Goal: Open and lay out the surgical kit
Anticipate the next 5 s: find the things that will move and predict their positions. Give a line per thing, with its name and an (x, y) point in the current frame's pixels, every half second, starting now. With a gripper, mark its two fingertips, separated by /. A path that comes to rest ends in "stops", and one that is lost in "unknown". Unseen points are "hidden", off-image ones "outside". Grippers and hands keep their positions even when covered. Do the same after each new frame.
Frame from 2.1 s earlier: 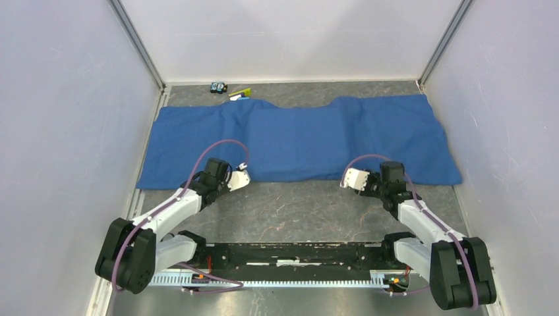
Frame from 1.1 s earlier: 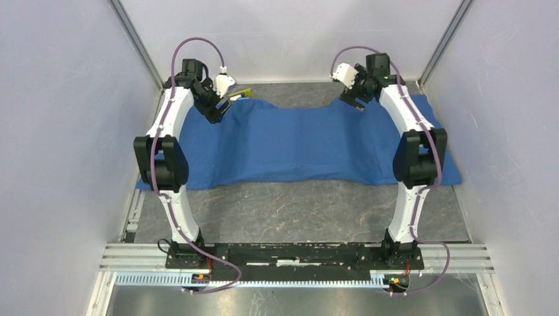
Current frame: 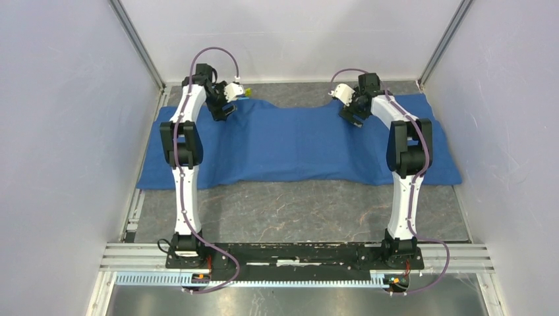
robot's left gripper: (221, 104)/(226, 119) (224, 108)/(225, 114) (226, 109)/(226, 109) (225, 98)/(225, 98) (227, 109)/(227, 109) (228, 154)/(228, 154) (217, 121)/(229, 139) (206, 101)/(222, 112) (212, 131)/(220, 142) (232, 132)/(228, 146) (227, 139)/(226, 141)
robot's right gripper: (356, 122)/(365, 106) (357, 124)/(366, 107) (357, 124)/(367, 107) (359, 120)/(370, 103) (362, 117)/(375, 100) (362, 124)/(375, 107) (360, 125)/(374, 108) (354, 123)/(369, 107) (345, 122)/(359, 106) (344, 130)/(357, 113) (344, 130)/(356, 113)

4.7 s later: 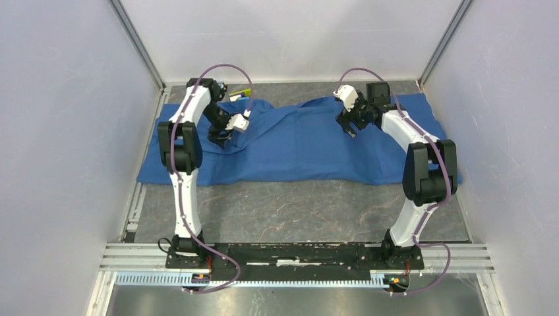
blue surgical drape: (299, 141) (299, 141) (298, 139) (296, 135) (296, 135) (296, 137) (297, 143) (298, 148) (299, 153) (300, 155) (301, 158)
robot's left gripper: (231, 136)/(225, 148) (224, 136)/(224, 136) (215, 114)/(215, 114) (198, 77)/(202, 96) (201, 75)/(211, 94) (247, 83)/(264, 90) (248, 100)/(266, 100) (253, 117)/(266, 116) (254, 129)/(270, 128) (248, 117)/(265, 119) (231, 113)/(249, 113)
robot's right gripper: (344, 130)/(357, 113) (344, 129)/(357, 113) (347, 128)/(359, 111) (348, 130)/(361, 114) (338, 125)/(350, 109) (318, 87)/(336, 77) (315, 102)/(332, 96) (315, 113)/(330, 106) (320, 126)/(336, 118) (350, 93)/(370, 85) (368, 111)/(390, 107)

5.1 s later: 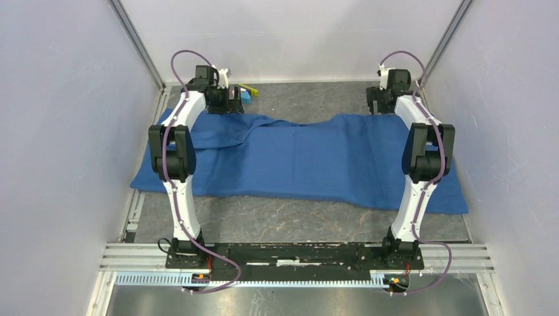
robot's right gripper: (371, 111)/(394, 108) (389, 123)/(411, 128) (389, 116)/(411, 122) (384, 119)/(405, 123) (384, 119)/(399, 121) (390, 120)/(390, 120) (388, 117)/(388, 117) (387, 130)/(387, 130) (387, 143)/(387, 143) (383, 156)/(383, 156) (386, 170)/(386, 170)

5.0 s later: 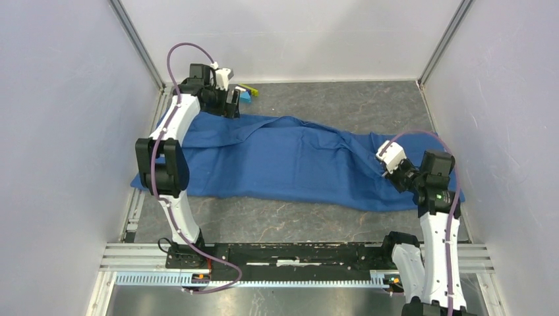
blue surgical drape: (297, 161) (297, 163) (298, 164) (298, 164) (298, 164) (298, 165) (298, 167) (298, 170) (297, 173) (296, 176) (295, 179)
robot's left gripper: (220, 112)/(238, 116) (219, 114)/(236, 126) (257, 106)/(259, 129) (282, 112)/(275, 131) (287, 119)/(280, 133) (283, 125)/(279, 133) (278, 129)/(278, 129) (250, 136)/(250, 136) (235, 198)/(235, 198) (237, 226)/(237, 226) (230, 226)/(223, 246)
robot's right gripper: (386, 171)/(386, 171) (391, 196)/(391, 196) (391, 203)/(391, 203) (389, 207)/(389, 207) (390, 207)/(390, 207) (391, 209)/(391, 209) (392, 207)/(392, 207) (400, 182)/(400, 182) (404, 187)/(404, 187) (410, 201)/(410, 201) (415, 211)/(422, 198)

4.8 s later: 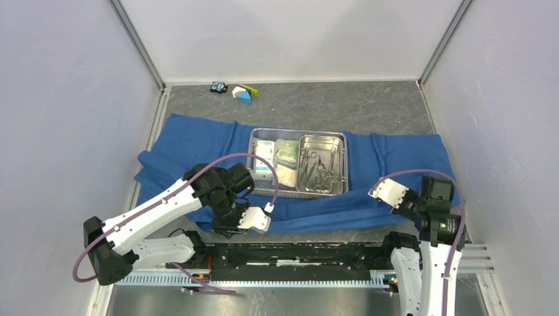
robot's left gripper: (232, 231)/(229, 238) (232, 209)/(223, 235) (214, 146)/(228, 161) (200, 135)/(218, 140) (202, 142)/(219, 137) (195, 143)/(209, 131) (179, 142)/(194, 132) (178, 142)/(194, 133) (177, 142)/(193, 134) (175, 142)/(192, 136) (171, 143)/(189, 138)
robot's right gripper: (414, 206)/(415, 203) (416, 196)/(430, 174) (380, 168)/(396, 152) (368, 161)/(384, 149) (365, 153)/(385, 145) (369, 149)/(390, 143) (370, 144)/(391, 138) (381, 139)/(402, 137) (394, 138)/(416, 139) (398, 149)/(422, 148) (410, 149)/(434, 147)

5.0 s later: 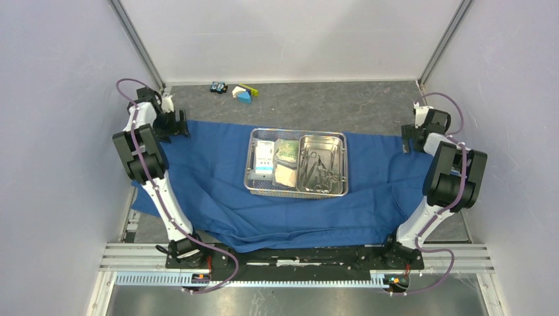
robot's left gripper: (171, 143)/(189, 138) (168, 140)/(186, 136) (207, 126)/(223, 127) (214, 145)/(229, 149) (212, 143)/(225, 146) (211, 140)/(224, 143) (220, 125)/(232, 127) (242, 152)/(251, 152) (245, 155)/(251, 155) stops
robot's right gripper: (410, 149)/(435, 147) (400, 129)/(425, 125) (362, 146)/(380, 136) (361, 162)/(378, 151) (361, 152)/(376, 144) (362, 148)/(377, 140) (358, 137)/(374, 127) (347, 162)/(357, 154) (347, 158)/(358, 150) (343, 160)/(353, 152) (337, 162)/(344, 156)

